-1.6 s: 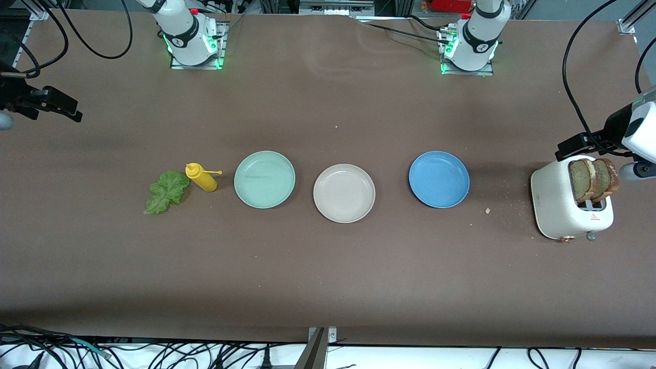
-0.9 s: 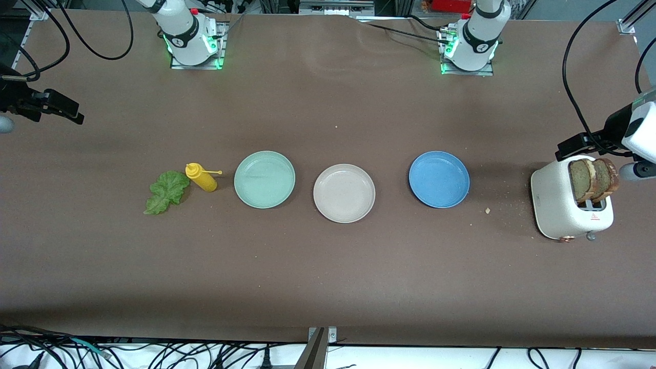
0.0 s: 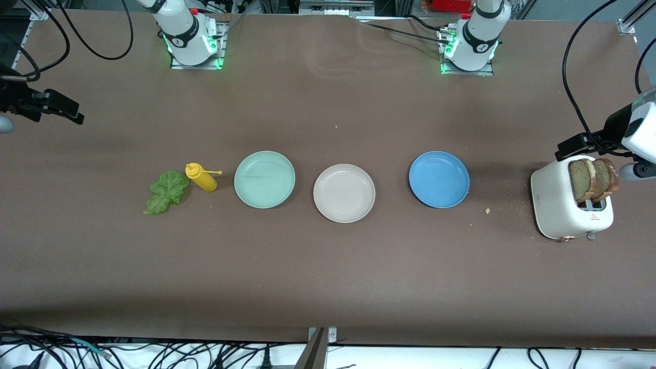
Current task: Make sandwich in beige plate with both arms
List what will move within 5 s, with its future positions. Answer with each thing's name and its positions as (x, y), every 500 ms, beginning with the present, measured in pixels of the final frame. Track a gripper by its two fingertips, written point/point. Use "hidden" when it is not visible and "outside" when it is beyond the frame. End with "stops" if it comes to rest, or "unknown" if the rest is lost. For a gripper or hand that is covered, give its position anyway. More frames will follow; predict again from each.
robot's left gripper: (558, 157)/(596, 151) (557, 157)/(596, 152) (560, 159)/(599, 153) (560, 159)/(598, 153) (559, 159)/(597, 153) (559, 159)/(597, 153) (559, 159)/(597, 153) (558, 159)/(597, 153) (573, 168)/(609, 161) (576, 183)/(609, 176) (581, 181)/(613, 176)

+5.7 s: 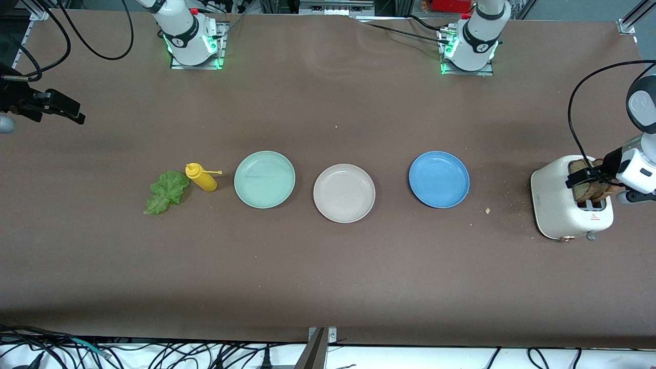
bread slice: (581, 180) (582, 180) (586, 180) (583, 178) (504, 173) (416, 176) (367, 182) (347, 190) stops
robot's left gripper: (568, 185)/(597, 180) (584, 180)/(593, 179) (591, 180)/(594, 180) (601, 174)/(604, 174) (515, 171)/(517, 172) (423, 177)/(424, 178) (372, 182)/(374, 182) (353, 189)/(355, 190) (350, 190)/(352, 190) (350, 192)/(366, 194) (370, 202)/(392, 203)

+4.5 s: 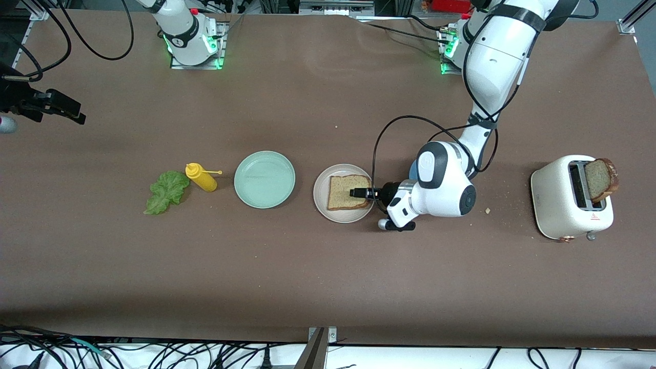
robot's left gripper: (350, 192)/(366, 194) (369, 201)/(391, 203) (418, 219)/(443, 219) (458, 221)/(486, 221) (464, 218)/(493, 218) (466, 215)/(495, 214) (475, 214)/(506, 213) (477, 211)/(509, 210) stops
robot's right gripper: (43, 119)/(82, 121) (54, 122)/(93, 123) (74, 136)/(112, 134) (88, 164)/(119, 146) (111, 179)/(128, 151) (129, 186)/(139, 157) (156, 189)/(162, 162) (182, 196)/(187, 169) (196, 195)/(200, 168) (205, 188)/(207, 164) (208, 182)/(208, 176)

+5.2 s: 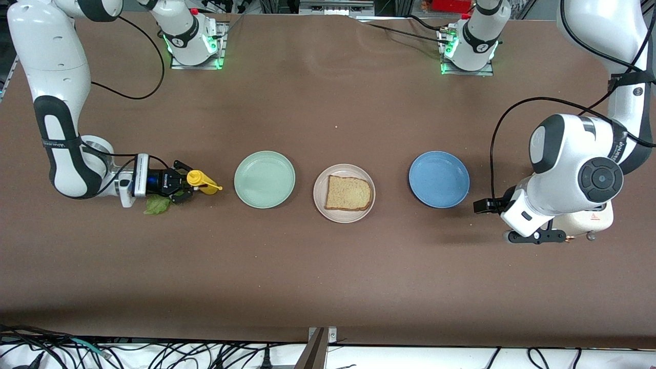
yellow mustard bottle: (202, 182) (207, 189) (231, 194) (257, 187) (272, 174) (281, 165) (281, 162) (271, 164) (252, 169) (231, 176) (218, 178)
robot's left gripper: (477, 209)/(510, 209) (478, 209)/(510, 208) (492, 201)/(525, 199) (529, 193)/(563, 188) (552, 159)/(589, 156) (567, 135)/(606, 131) (594, 144)/(635, 137) (591, 145)/(632, 139) (578, 152)/(617, 147) stops
robot's right gripper: (208, 184)/(208, 180) (213, 189)/(213, 187) (234, 196)/(234, 194) (250, 188)/(250, 187) (269, 176)/(269, 174) (281, 171)/(281, 169) (280, 168)/(280, 166) (271, 169)/(272, 167) (254, 169)/(255, 167) (239, 177)/(240, 175) (216, 176)/(216, 174)

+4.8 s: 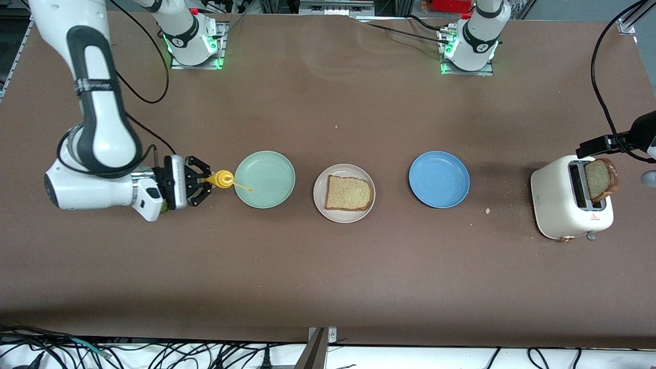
robot's left gripper: (578, 153)/(618, 148) (571, 155)/(612, 151) (570, 156)/(610, 152) (571, 158)/(612, 154) (571, 158)/(612, 154) (571, 158)/(611, 154) (557, 158)/(598, 156) (554, 158)/(595, 157) stops
robot's right gripper: (223, 180)/(223, 178) (213, 173)/(212, 171) (216, 172)/(216, 170) (218, 173)/(217, 169) (210, 186)/(205, 165) (176, 194)/(170, 167) (152, 196)/(152, 167) (141, 207)/(152, 181) (147, 205)/(166, 186) (147, 195)/(172, 184) (147, 193)/(173, 188)

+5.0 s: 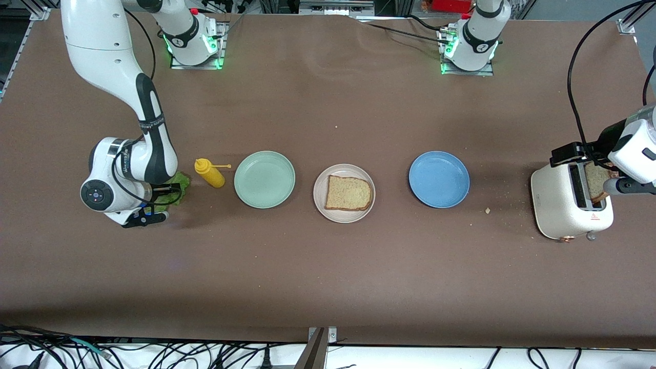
green lettuce leaf: (167, 192) (166, 192) (163, 193) (154, 193) (143, 190) (183, 184) (261, 181) (306, 182) (340, 184) (343, 184) (337, 182)
robot's left gripper: (552, 162)/(592, 161) (552, 163)/(592, 162) (552, 163)/(592, 162) (548, 165)/(587, 164) (547, 165)/(586, 164) (547, 165)/(586, 164) (547, 166)/(586, 165) (550, 166)/(589, 165) (551, 166)/(590, 165) (551, 167)/(590, 165) (581, 173)/(619, 168)
robot's right gripper: (148, 193)/(173, 188) (162, 191)/(171, 190) (161, 194)/(162, 194) (150, 193)/(151, 193) (136, 189)/(137, 189) (177, 185)/(178, 184) (257, 176)/(258, 176) (324, 182)/(325, 182) (350, 181)/(351, 181) (337, 181)/(349, 187) (322, 159)/(348, 170)

